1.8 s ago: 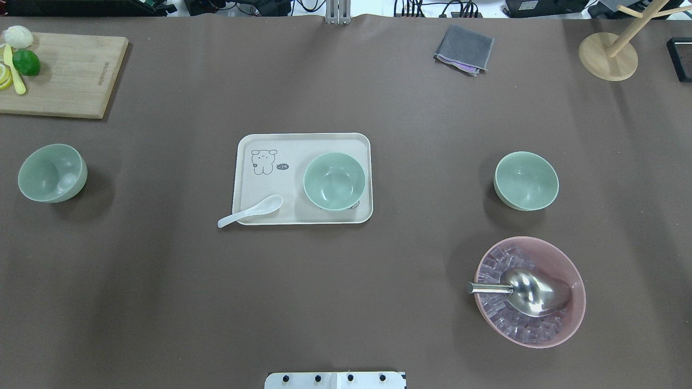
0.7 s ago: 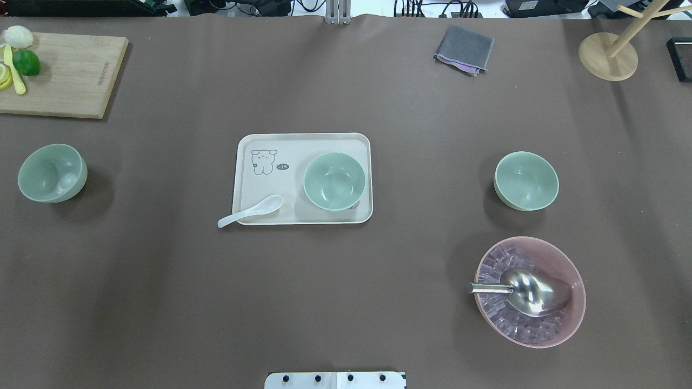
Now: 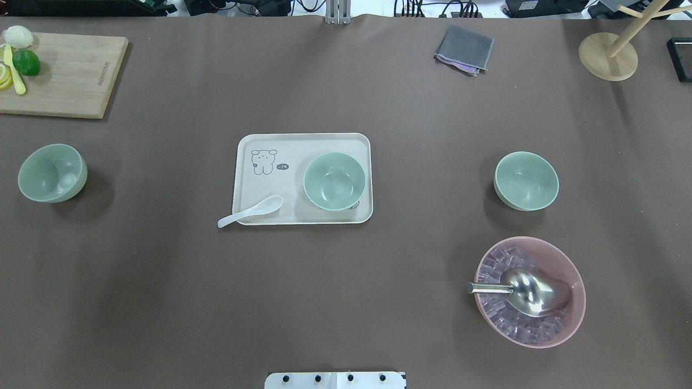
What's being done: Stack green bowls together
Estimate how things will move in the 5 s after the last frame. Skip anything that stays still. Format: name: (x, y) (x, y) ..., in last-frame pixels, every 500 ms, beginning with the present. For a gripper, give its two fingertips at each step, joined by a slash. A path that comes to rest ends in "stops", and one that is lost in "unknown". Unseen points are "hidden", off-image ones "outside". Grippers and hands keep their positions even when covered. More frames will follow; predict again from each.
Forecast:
green bowl: (52, 173) (52, 173) (52, 173) (52, 173) (52, 173) (52, 173) (52, 173) (52, 173) (52, 173) (60, 169) (91, 149)
robot's left gripper: outside outside outside outside outside/(21, 149) (8, 151)/(39, 156) (17, 161)/(34, 164) (22, 166)/(32, 168) (26, 168)/(31, 169) (33, 164)/(35, 164) (60, 142)/(62, 142)
robot's right gripper: outside outside outside outside (672, 140)/outside (660, 140)/outside (662, 140)/outside (662, 140)/outside (663, 140)/outside (661, 141)/outside (659, 144)/outside

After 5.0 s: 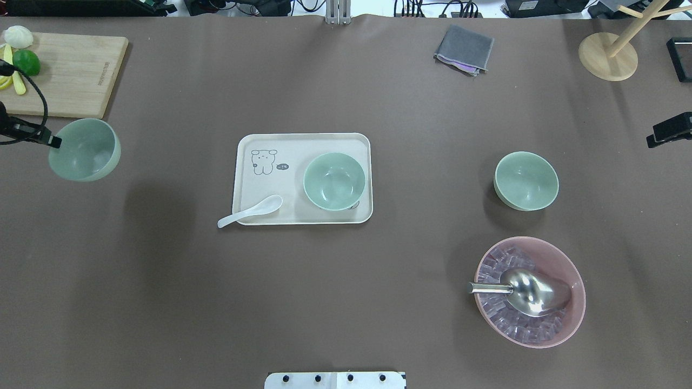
green bowl: (84, 149) (167, 142) (265, 161) (327, 170) (338, 174) stops
robot's left gripper: (58, 144)/(59, 144) (131, 136)/(133, 136) (249, 162)/(251, 162) (295, 173)/(297, 173) (306, 175)/(308, 175) stops

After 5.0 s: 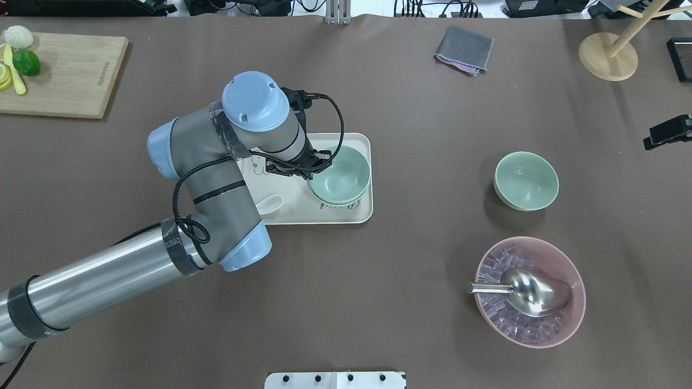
robot's left gripper: (309, 175)/(310, 175) (309, 175)/(312, 175) (287, 171)/(324, 168) (218, 140)/(263, 147) (38, 101)/(82, 108) outside outside outside outside stops
robot's right gripper: (656, 146)/outside (656, 146)/outside (654, 146)/outside (643, 146)/(689, 142) (609, 148)/(655, 150) (580, 157)/(624, 161) (554, 173)/(593, 179) (554, 184)/(581, 188) (559, 189)/(572, 191) (557, 189)/(568, 190) (553, 186)/(555, 186)

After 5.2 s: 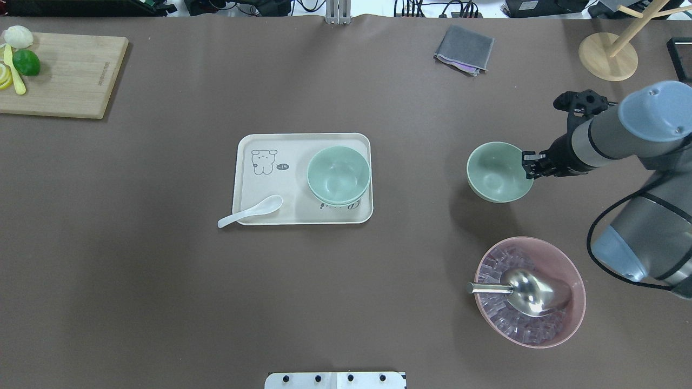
green bowl: (501, 172) (428, 148) (363, 161) (334, 161) (335, 166) (336, 169) stops
robot's right gripper: (533, 174)/(534, 175) (465, 150)/(468, 150) (397, 166)/(399, 166) (369, 165)/(371, 165) (370, 169)/(372, 169) stops

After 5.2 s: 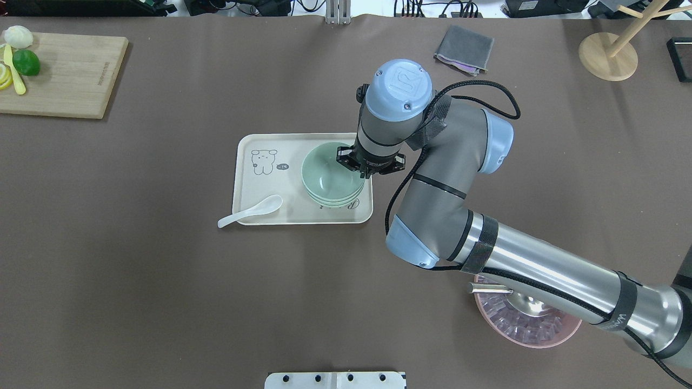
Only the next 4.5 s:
robot's right gripper: (366, 174)/(369, 174) (351, 167)/(381, 172) (396, 125)/(437, 135) (483, 98)/(524, 101) (599, 91)/(643, 86) outside outside outside stops

